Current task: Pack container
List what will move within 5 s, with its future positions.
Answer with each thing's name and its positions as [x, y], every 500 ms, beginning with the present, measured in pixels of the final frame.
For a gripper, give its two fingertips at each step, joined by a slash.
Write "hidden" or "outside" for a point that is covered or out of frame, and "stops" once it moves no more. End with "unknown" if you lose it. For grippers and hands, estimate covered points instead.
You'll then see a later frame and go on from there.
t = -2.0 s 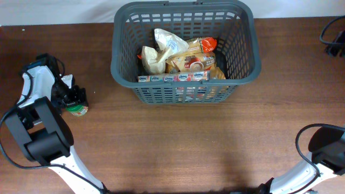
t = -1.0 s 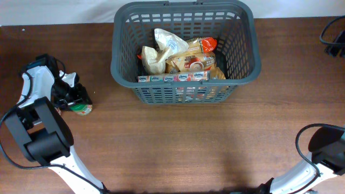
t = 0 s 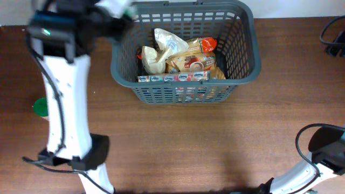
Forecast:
green-lidded jar: [127, 13] hidden [226, 78] [227, 81] stops
robot's left gripper: [124, 9]/[139, 23] [204, 44]/[206, 60] [216, 58]/[218, 81] [139, 24]/[164, 48] [44, 73]/[72, 68] [38, 108]/[63, 97] [43, 119]/[65, 107] [41, 114]/[63, 103] [43, 121]/[63, 109] [45, 120]/[61, 110] [47, 117]/[60, 109]

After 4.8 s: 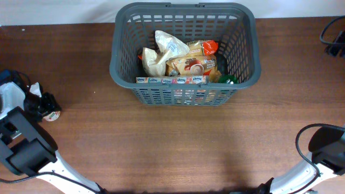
green-lidded jar: [47, 109] [43, 98] hidden hidden [215, 59] stops
robot's left gripper: [46, 118]/[60, 111] [42, 104]/[55, 96] [55, 30]/[73, 32] outside/[159, 13] [214, 46]/[213, 67] [185, 8]/[203, 34] [60, 22]/[96, 25] [35, 29]/[71, 27] stops
robot's right gripper: [328, 50]/outside [328, 50]/outside [328, 50]/outside [328, 50]/outside [328, 50]/outside [328, 50]/outside [328, 50]/outside [304, 42]/[336, 51] [286, 56]/[330, 52] [307, 103]/outside [264, 117]/[300, 115]

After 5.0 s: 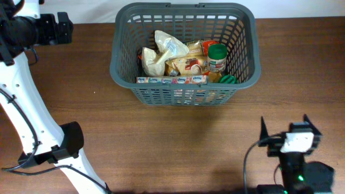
robot's left gripper: [35, 29]/[71, 27] [35, 29]/[71, 27] [35, 29]/[71, 27] [35, 29]/[71, 27] [40, 40]/[75, 37] [38, 64]/[79, 64] [78, 96]/[114, 100] [93, 115]/[123, 118] [93, 119]/[122, 121] stops
robot's right gripper: [264, 117]/[300, 115] [256, 116]/[289, 115] [250, 120]/[280, 118] stops

